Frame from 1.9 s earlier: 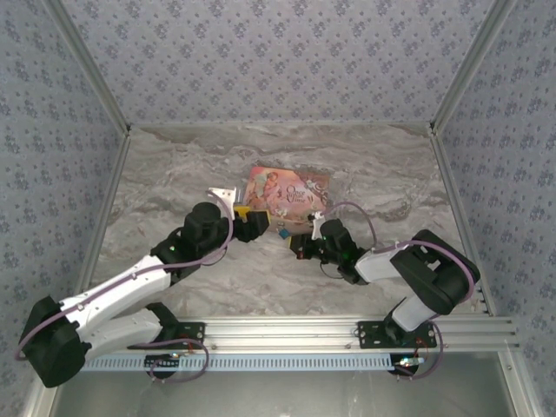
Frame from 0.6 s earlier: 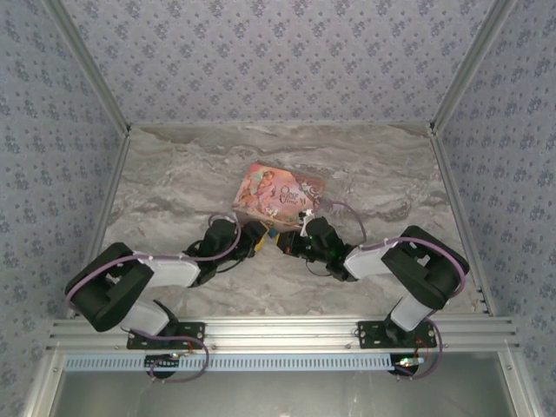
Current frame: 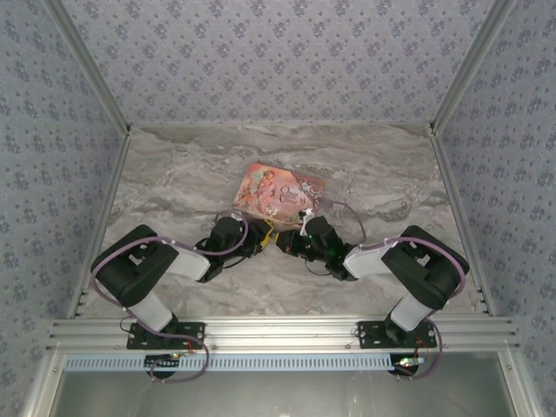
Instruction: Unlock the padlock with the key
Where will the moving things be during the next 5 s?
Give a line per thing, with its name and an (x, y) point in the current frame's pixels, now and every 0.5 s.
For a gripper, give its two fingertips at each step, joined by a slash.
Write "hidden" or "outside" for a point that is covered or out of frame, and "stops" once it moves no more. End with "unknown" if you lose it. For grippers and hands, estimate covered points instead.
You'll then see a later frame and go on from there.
robot's left gripper: (270, 234)/(272, 227) (273, 231)/(274, 228) (273, 230)/(274, 228) (272, 231)/(273, 229) (270, 231)/(271, 229) (276, 225)/(277, 224) stops
robot's right gripper: (275, 238)/(276, 239) (276, 237)/(277, 237) (280, 236)/(291, 238) (290, 237)/(309, 223) (288, 253)/(301, 229) (285, 244)/(290, 230) (283, 235)/(286, 228) (282, 232)/(284, 228) (282, 228)/(283, 227) (283, 229)/(283, 229) (286, 232)/(286, 231)

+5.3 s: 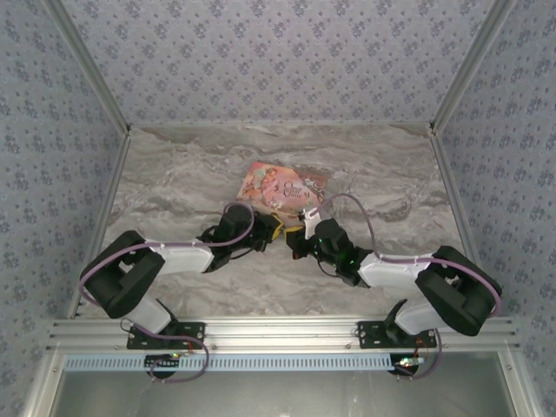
robot's left gripper: (281, 226)/(282, 224) (283, 226)/(284, 225) (284, 227)/(284, 225) (284, 227)/(284, 225) (284, 227)/(284, 225) (284, 227)/(284, 225) (283, 226)/(284, 225) (282, 227)/(282, 225) (281, 227)/(282, 225) (279, 234)/(281, 228) (270, 231)/(274, 220)
robot's right gripper: (286, 231)/(287, 231) (288, 233)/(291, 231) (292, 237)/(301, 230) (285, 239)/(295, 229) (287, 235)/(292, 229) (285, 232)/(290, 227) (287, 230)/(287, 230) (283, 233)/(284, 233) (282, 233)/(283, 233) (281, 238)/(282, 238) (283, 240)/(283, 240)

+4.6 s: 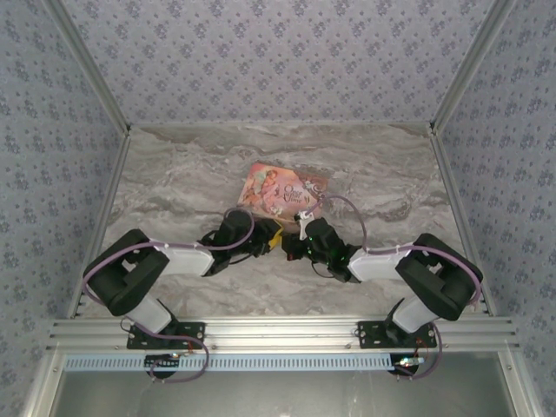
pink storybook box: (283, 195) (284, 196) (283, 197) (286, 201) (287, 202) (287, 202) (287, 202) (288, 202) (278, 202) (271, 207) (271, 207)
robot's left gripper: (279, 236)/(282, 228) (264, 228)/(269, 216) (249, 196)/(256, 179) (231, 190)/(241, 173) (221, 191)/(236, 177) (220, 192)/(235, 179) (239, 201)/(251, 187) (248, 209)/(260, 196) (243, 220)/(257, 207) (240, 232)/(255, 219) (221, 227)/(239, 215)
robot's right gripper: (282, 239)/(282, 239) (283, 239)/(283, 239) (282, 242)/(284, 242) (289, 241)/(296, 242) (313, 228)/(331, 231) (320, 228)/(342, 235) (314, 220)/(334, 228) (309, 208)/(326, 215) (300, 197)/(318, 202) (291, 192)/(309, 196) (307, 189)/(327, 195)

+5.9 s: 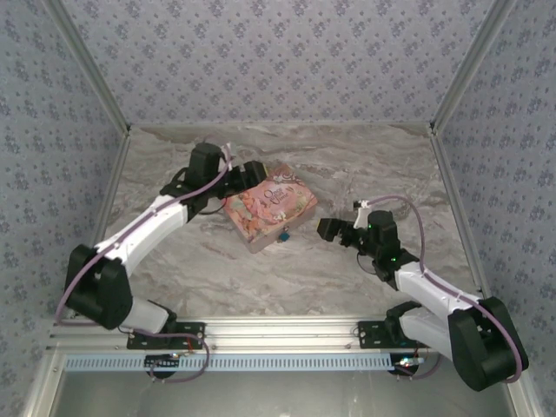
robot's left gripper: (247, 181)/(265, 172) (262, 184)/(278, 176) (266, 194)/(282, 185) stops
robot's right gripper: (319, 221)/(340, 224) (307, 224)/(326, 223) (291, 231)/(308, 228) (283, 229)/(297, 227) (279, 229)/(291, 227) (278, 230)/(288, 229) (279, 231)/(286, 230) (281, 232)/(287, 231) (284, 232)/(286, 232) (286, 233)/(287, 233) (288, 230)/(288, 230)

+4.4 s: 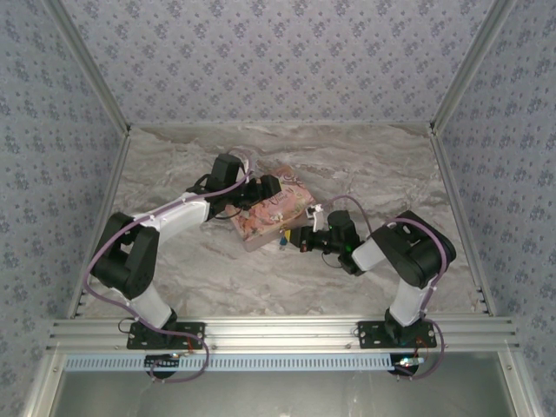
small blue padlock: (283, 239) (283, 238) (283, 237) (283, 236) hidden (281, 236) (281, 237) (281, 238) (283, 236) (287, 233) (293, 227)
small metal key: (281, 248) (281, 246) (281, 245) (280, 244) (279, 242) (277, 243) (278, 244) (277, 245) (278, 244) (283, 242) (289, 235)
robot's right gripper: (286, 233)/(286, 233) (288, 231)/(288, 231) (285, 229)/(288, 229) (281, 228)/(290, 227) (278, 228)/(286, 228) (278, 229)/(283, 228) (280, 231)/(284, 230) (283, 232)/(283, 232) (285, 230)/(285, 230) (292, 226)/(292, 226) (295, 223)/(295, 223)

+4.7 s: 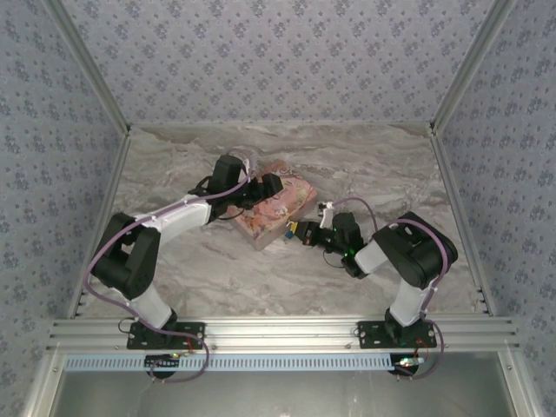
small blue padlock: (289, 232) (296, 224) (302, 216) (311, 216) (333, 230) (329, 247) (325, 264) (321, 274) stops
small metal key: (286, 241) (291, 232) (297, 222) (306, 223) (329, 237) (327, 255) (324, 273) (322, 282) stops
robot's left gripper: (265, 196)/(281, 186) (266, 196)/(282, 186) (266, 195)/(282, 185) (259, 195)/(275, 184) (243, 184)/(260, 174) (233, 185)/(252, 176) (232, 187)/(250, 178) (231, 187)/(250, 178) (230, 187)/(249, 177) (212, 187)/(232, 177) (186, 192)/(212, 181)
robot's right gripper: (293, 225)/(293, 225) (296, 220)/(296, 221) (307, 211)/(307, 211) (316, 211)/(316, 211) (336, 223)/(337, 223) (340, 259)/(340, 259) (328, 267)/(328, 267) (320, 264)/(320, 264) (317, 262)/(324, 263) (333, 238)/(350, 237) (365, 216)/(398, 220)

